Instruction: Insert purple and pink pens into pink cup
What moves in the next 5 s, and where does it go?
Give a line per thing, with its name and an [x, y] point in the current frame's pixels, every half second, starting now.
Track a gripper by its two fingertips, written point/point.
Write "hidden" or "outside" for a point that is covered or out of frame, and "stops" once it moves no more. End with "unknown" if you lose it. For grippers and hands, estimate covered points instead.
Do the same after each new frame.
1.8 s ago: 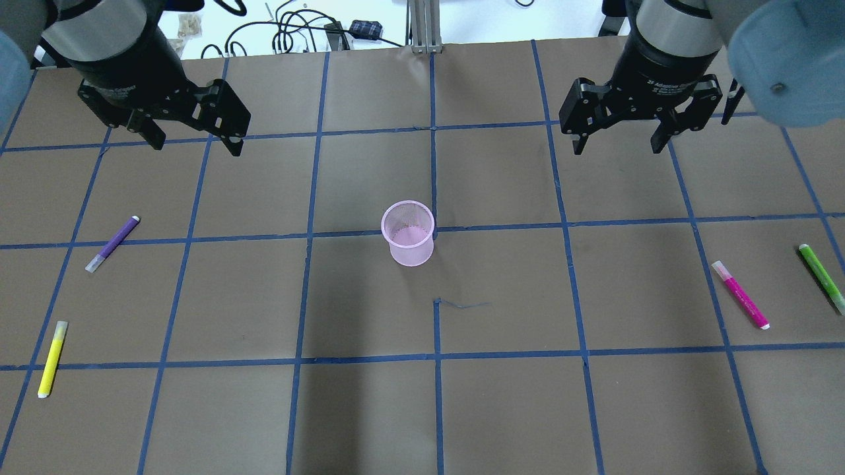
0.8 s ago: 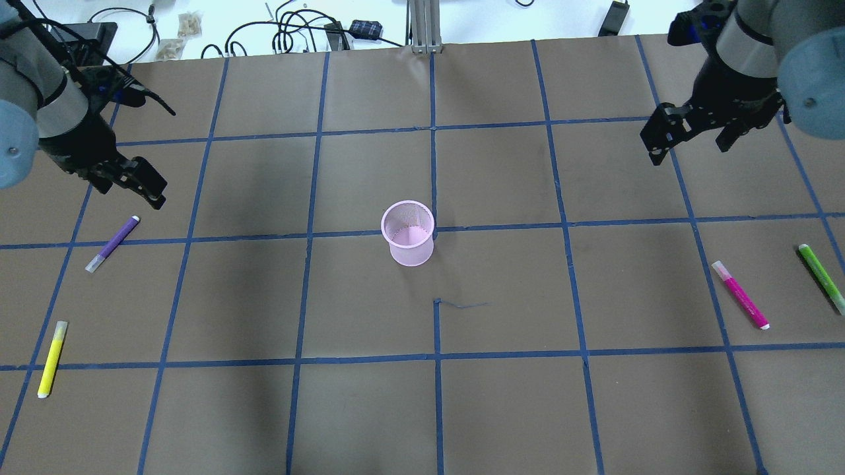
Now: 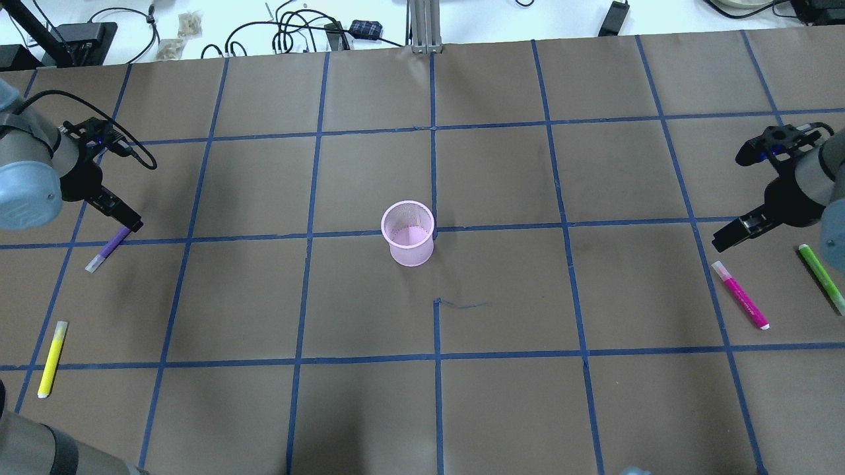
purple pen: [112, 244] [112, 244] [112, 244] [112, 244] [112, 244] [112, 244] [111, 243] [119, 235] [133, 224] [150, 216] [155, 215]
pink pen: [741, 294] [741, 294] [741, 294] [741, 294] [741, 294] [751, 295] [765, 283] [725, 234] [639, 187] [509, 192] [448, 214]
robot's left gripper: [106, 206]/[139, 228] [102, 214]/[134, 235] [108, 216]/[138, 237] [113, 219]/[138, 237] [119, 224]/[137, 236] [121, 225]/[138, 236] [127, 229]/[132, 232] [126, 220]/[132, 223] [144, 207]/[151, 210] [162, 199]/[169, 202] [169, 195]/[176, 199]
robot's right gripper: [719, 244]/[764, 225] [717, 271]/[755, 245] [731, 288]/[767, 264] [725, 304]/[757, 281] [730, 306]/[753, 289] [749, 304]/[755, 299] [767, 294]/[774, 289] [754, 242]/[759, 235] [640, 185]/[643, 177] [519, 195]/[524, 186] [456, 220]/[460, 212]

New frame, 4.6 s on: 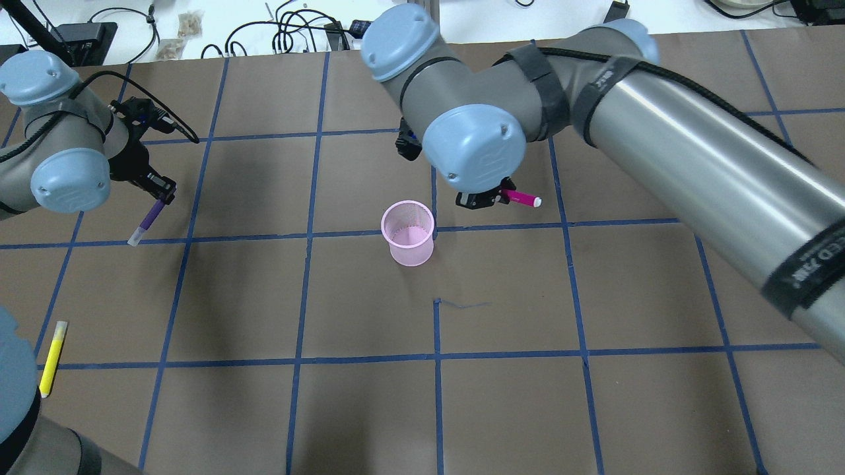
purple pen: [152, 215] [155, 215] [157, 215] [158, 215] [183, 204] [208, 193] [278, 173] [352, 173] [383, 175] [394, 179] [408, 182]
pink pen: [495, 193] [442, 217] [430, 226] [418, 227] [414, 230] stops
robot's left gripper: [163, 198]/[170, 201] [169, 195]/[176, 199] [170, 196]/[177, 199] [170, 197]/[177, 200] [171, 198]/[178, 201] [204, 179]/[212, 182] [285, 147]/[293, 149] [356, 147]/[365, 150] [391, 152]/[401, 155] [397, 156]/[406, 159] [411, 158]/[420, 161]
robot's right gripper: [510, 198]/[514, 189] [452, 223]/[457, 214] [440, 234]/[444, 226] [426, 234]/[430, 226] [416, 241]/[435, 203] [463, 189]/[499, 146] [581, 146]/[637, 118] [606, 155]/[669, 136] [586, 154]/[652, 151] [597, 145]/[665, 147] [607, 148]/[678, 155]

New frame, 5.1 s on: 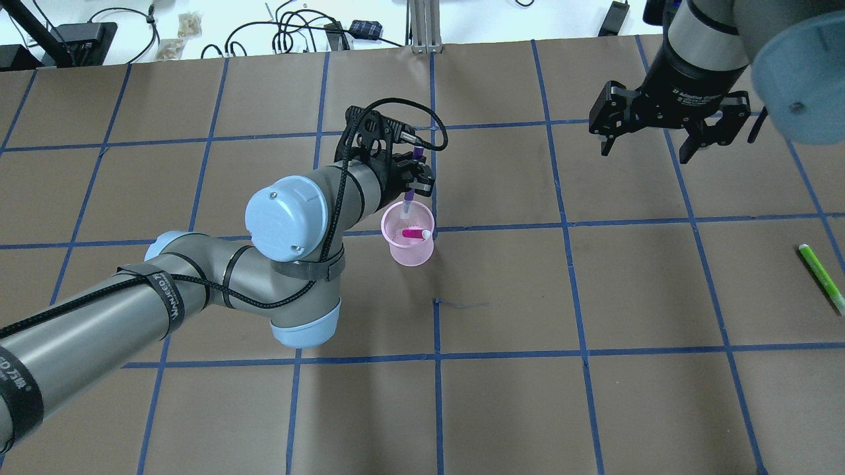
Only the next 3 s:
purple pen: [411, 182] [413, 192] [410, 203] [404, 210] [409, 220] stops
robot's left gripper: [414, 158]/[423, 162] [416, 167]/[424, 170] [414, 179]/[423, 183] [407, 187]/[418, 191] [387, 185]/[431, 200] [370, 152]/[418, 165] [285, 128]/[340, 135]
robot's right gripper: [607, 150]/[679, 158] [609, 153]/[681, 161] [601, 152]/[674, 162] [593, 156]/[666, 164] [596, 157]/[668, 165] [590, 164]/[663, 174] [592, 165]/[664, 174]

